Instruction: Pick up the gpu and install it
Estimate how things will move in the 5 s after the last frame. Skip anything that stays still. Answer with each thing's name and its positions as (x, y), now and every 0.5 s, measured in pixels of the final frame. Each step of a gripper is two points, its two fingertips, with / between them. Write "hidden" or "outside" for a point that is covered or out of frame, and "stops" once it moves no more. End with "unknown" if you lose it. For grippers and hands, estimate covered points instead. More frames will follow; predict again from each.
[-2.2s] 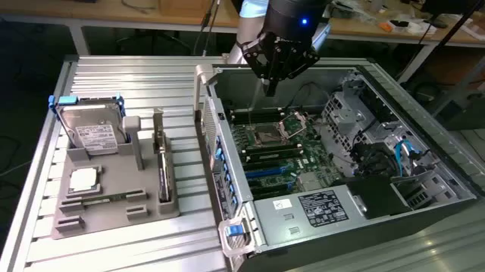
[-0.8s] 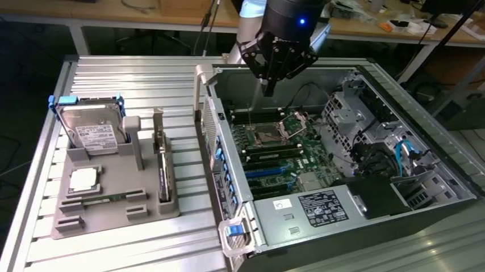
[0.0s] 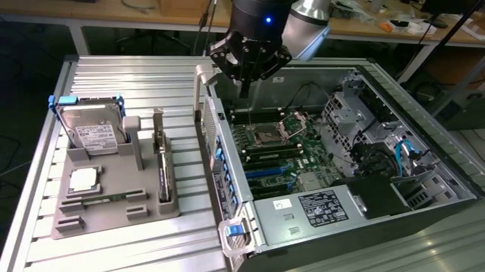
gripper: (240, 94)/(240, 94) (216, 95)/(215, 95) (205, 96)/(205, 96) (193, 97)/(193, 97) (184, 97)/(184, 97) (177, 98)/(177, 98) stops

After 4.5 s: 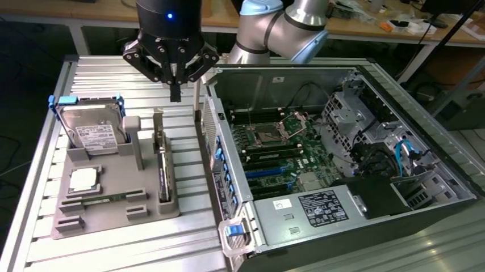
gripper: (176, 98)/(176, 98) (178, 98)/(174, 98) (184, 97)/(168, 98) (188, 97)/(164, 98) (188, 98)/(164, 99) (188, 100)/(164, 101) (188, 101)/(164, 102) stops

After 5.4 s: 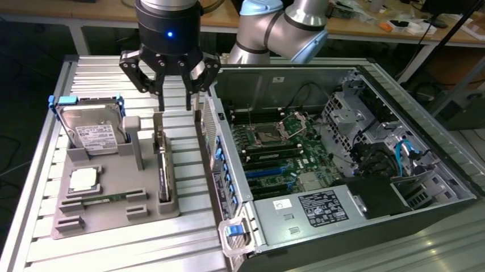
gripper: (188, 106)/(164, 107) (186, 109)/(163, 110) (184, 112)/(161, 113) (183, 117)/(160, 117) (181, 120)/(159, 121) (181, 122)/(159, 123) (181, 122)/(159, 123) (181, 122)/(159, 123) (179, 125)/(156, 126) (177, 129)/(155, 130) (177, 133)/(155, 135)

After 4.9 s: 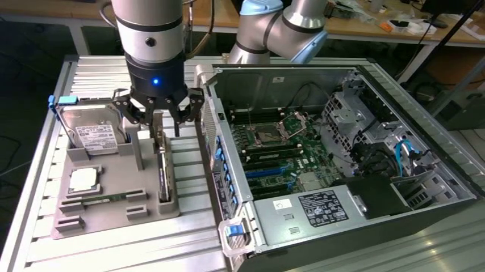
gripper: (177, 132)/(155, 134) (176, 138)/(155, 139) (176, 144)/(154, 146) (175, 149)/(154, 151) (174, 155)/(153, 156) (174, 160)/(153, 162) (174, 163)/(153, 164) (174, 165)/(153, 167) (174, 165)/(153, 167) (169, 166)/(159, 167) (168, 166)/(159, 167)

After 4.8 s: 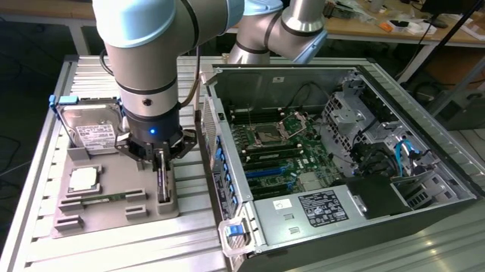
graphics card: (161, 163) (161, 163) (161, 162) (161, 160) (161, 157) (161, 155) (161, 153) (161, 153) (160, 151) (160, 147) (159, 137)
gripper: (168, 166)/(159, 167) (168, 166)/(159, 167) (168, 166)/(159, 167) (168, 166)/(159, 166) (168, 161)/(158, 162) (167, 156)/(158, 157) (167, 153)/(157, 154) (167, 153)/(157, 154) (167, 152)/(157, 153) (166, 145)/(156, 146) (165, 137)/(155, 137)

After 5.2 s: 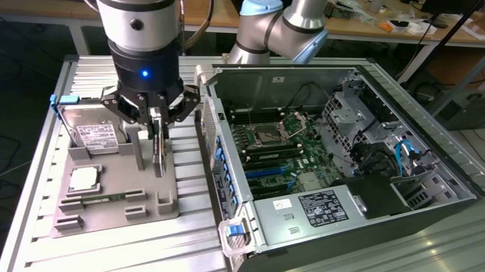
graphics card: (158, 134) (157, 123) (156, 113) (155, 106) (155, 104) (156, 104) (158, 104) (161, 104) (163, 104) (166, 103) (170, 103)
gripper: (165, 133)/(155, 134) (164, 124)/(153, 125) (163, 113)/(152, 114) (163, 106)/(151, 107) (163, 106)/(151, 107) (164, 106)/(152, 107) (166, 106)/(154, 106) (168, 106)/(156, 106) (171, 106)/(159, 106) (174, 106)/(162, 106) (176, 105)/(164, 106)

